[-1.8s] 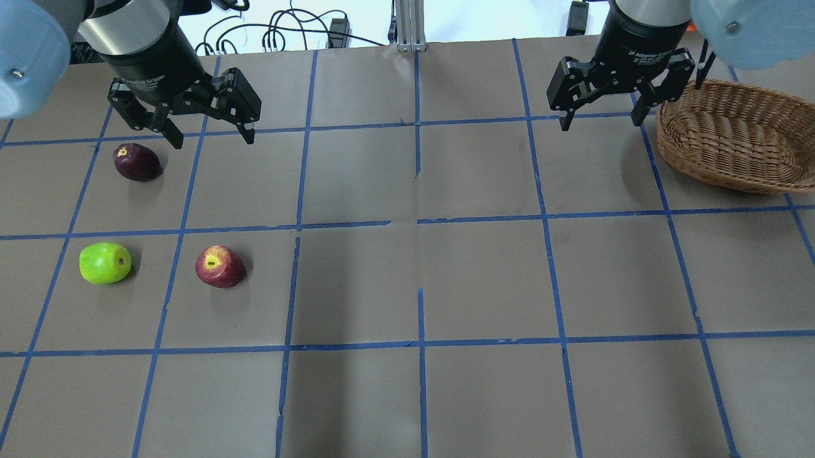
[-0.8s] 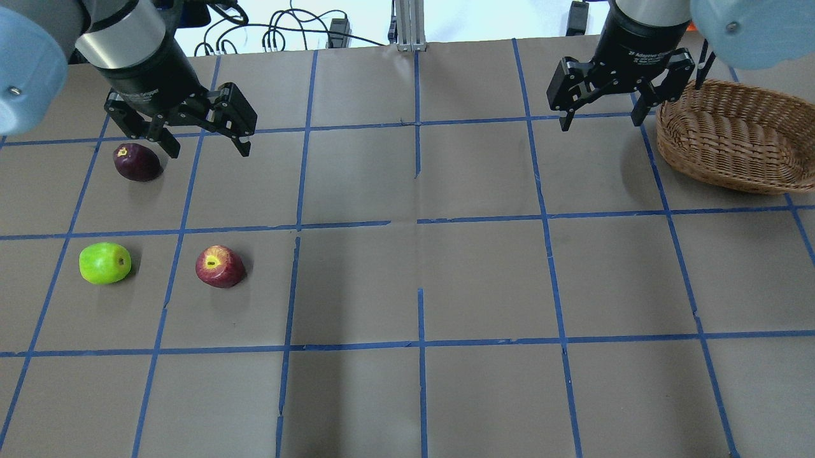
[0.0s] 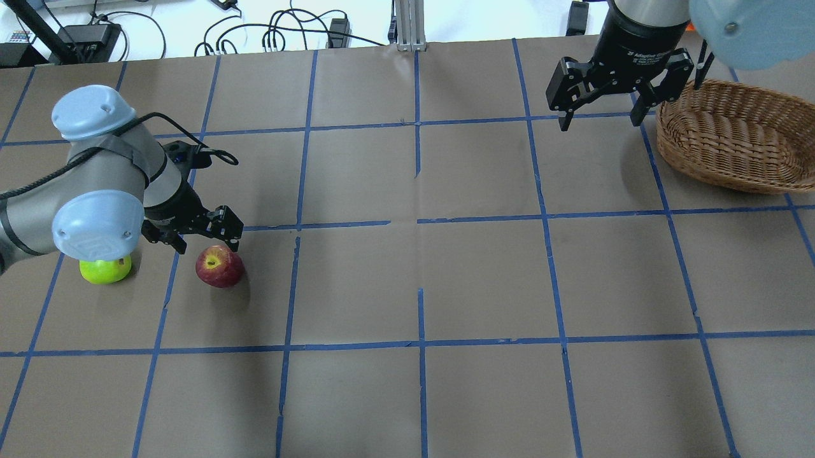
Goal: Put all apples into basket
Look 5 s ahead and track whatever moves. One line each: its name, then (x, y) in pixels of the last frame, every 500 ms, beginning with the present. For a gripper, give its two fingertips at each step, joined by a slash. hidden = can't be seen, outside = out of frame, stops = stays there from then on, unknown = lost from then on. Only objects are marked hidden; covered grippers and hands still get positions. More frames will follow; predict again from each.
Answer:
red apple: (220, 266) (212, 266) (204, 266) (200, 262) (214, 253) (299, 239) (384, 226) (419, 221) (428, 221) stops
robot's left gripper: (197, 263)/(243, 261) (201, 269)/(245, 269) (183, 266)/(227, 265) (177, 269)/(219, 267) (187, 255)/(226, 251) (271, 215)/(311, 203) (375, 227)/(413, 212) (395, 226)/(436, 204) (330, 188)/(374, 166) (197, 170)/(248, 163) (96, 206)/(147, 208)
robot's right gripper: (564, 127)/(630, 123) (564, 127)/(629, 123) (564, 127)/(629, 123) (564, 127)/(629, 123) (564, 127)/(629, 123) (564, 127)/(630, 122) (565, 126)/(631, 122) (567, 125)/(634, 120) (557, 137)/(621, 132) (438, 156)/(489, 152) (396, 203)/(441, 199)

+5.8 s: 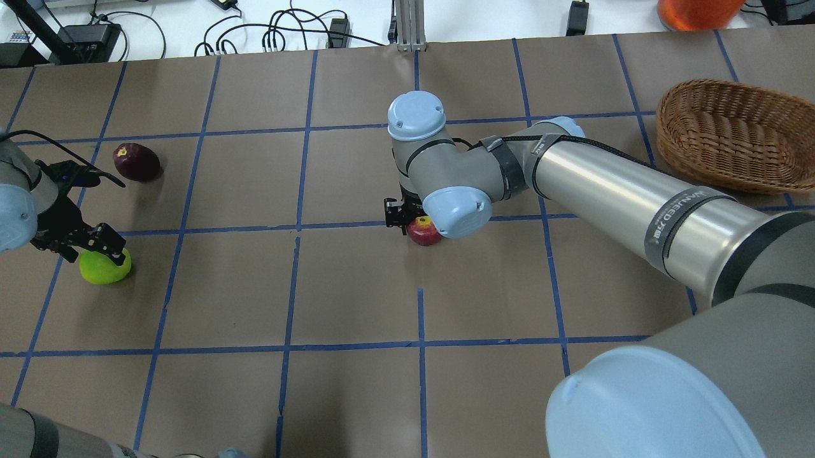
red apple: (425, 225) (479, 190) (596, 126) (714, 112) (773, 125) (771, 132) (769, 140) (768, 144) hidden (768, 144) (768, 144)
green apple: (106, 262) (105, 260) (114, 247) (206, 221) (308, 208) (352, 208) (396, 208) (422, 209) stops
robot's left gripper: (76, 258)/(120, 261) (86, 264)/(127, 267) (99, 245)/(132, 247) (190, 216)/(226, 213) (334, 218)/(368, 207) (391, 237)/(425, 224) (366, 200)/(410, 179) (247, 150)/(291, 130) (139, 132)/(183, 128) (102, 137)/(143, 138) (115, 157)/(153, 158)
robot's right gripper: (407, 232)/(450, 226) (437, 199)/(474, 197) (594, 121)/(634, 115) (714, 115)/(754, 105) (757, 138)/(796, 129) (752, 126)/(798, 115) (701, 96)/(748, 84) (561, 114)/(609, 107) (446, 164)/(494, 162) (411, 199)/(456, 203) (404, 207)/(447, 213)

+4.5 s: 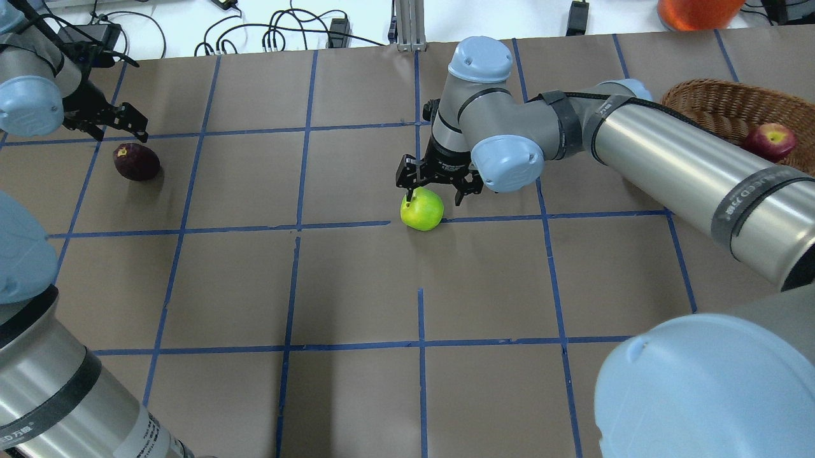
green apple: (422, 209) (422, 210) (425, 200) (429, 190) (552, 161) (676, 132) (730, 124) (722, 132) stops
dark purple apple: (136, 162) (136, 162) (138, 156) (140, 150) (246, 171) (353, 191) (409, 209) (416, 222) stops
robot's left gripper: (102, 137)/(143, 139) (116, 158)/(154, 158) (113, 171)/(151, 173) (126, 164)/(156, 164) (214, 170)/(247, 161) (349, 193)/(381, 179) (398, 234)/(431, 222) (393, 223)/(436, 206) (361, 204)/(409, 186) (273, 201)/(333, 191) (203, 198)/(270, 194)
robot's right gripper: (410, 199)/(455, 203) (404, 207)/(447, 213) (404, 206)/(446, 212) (415, 186)/(449, 192) (505, 141)/(541, 143) (682, 113)/(721, 102) (721, 126)/(755, 110) (715, 115)/(759, 93) (610, 122)/(655, 114) (473, 148)/(520, 147) (402, 185)/(449, 189)

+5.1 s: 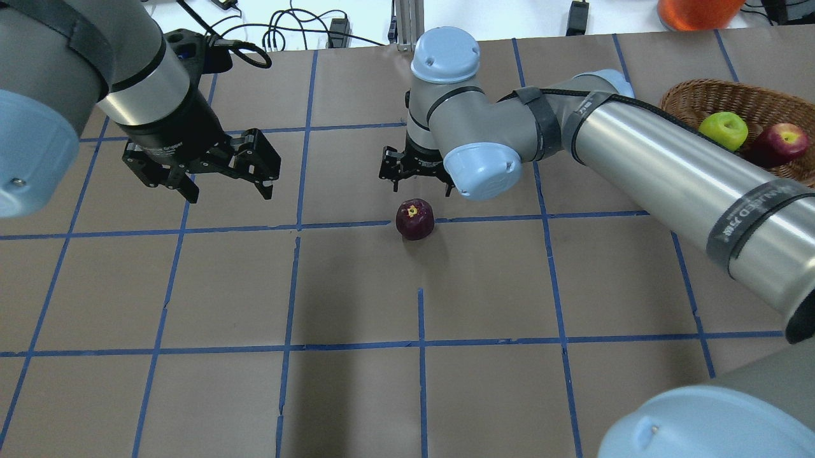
dark purple apple: (415, 219) (421, 221) (457, 192) (530, 152) (679, 104) (709, 111) (699, 118) (690, 129) (698, 136) (706, 143) (708, 145)
robot's left gripper: (199, 196)/(266, 192) (189, 171)/(255, 166) (186, 157)/(253, 152) stops
robot's right gripper: (399, 190)/(446, 195) (403, 218)/(448, 221) (414, 211)/(450, 213) (506, 149)/(544, 144) (671, 106)/(706, 92) (697, 115)/(729, 102) (685, 117)/(717, 107) (687, 109)/(728, 95) (669, 69)/(714, 53) (535, 72)/(589, 59) (531, 130)/(594, 113)

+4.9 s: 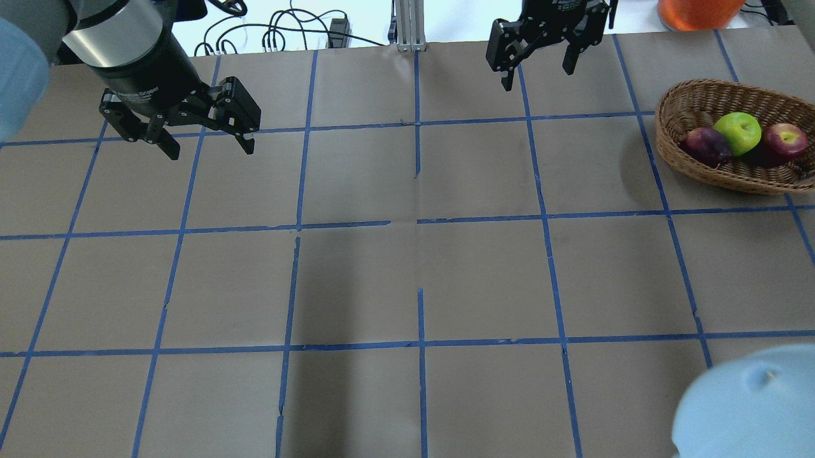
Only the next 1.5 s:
robot's right gripper: (522, 122)/(584, 106) (573, 122)/(637, 108) (574, 126)/(637, 114) (567, 134)/(629, 123)

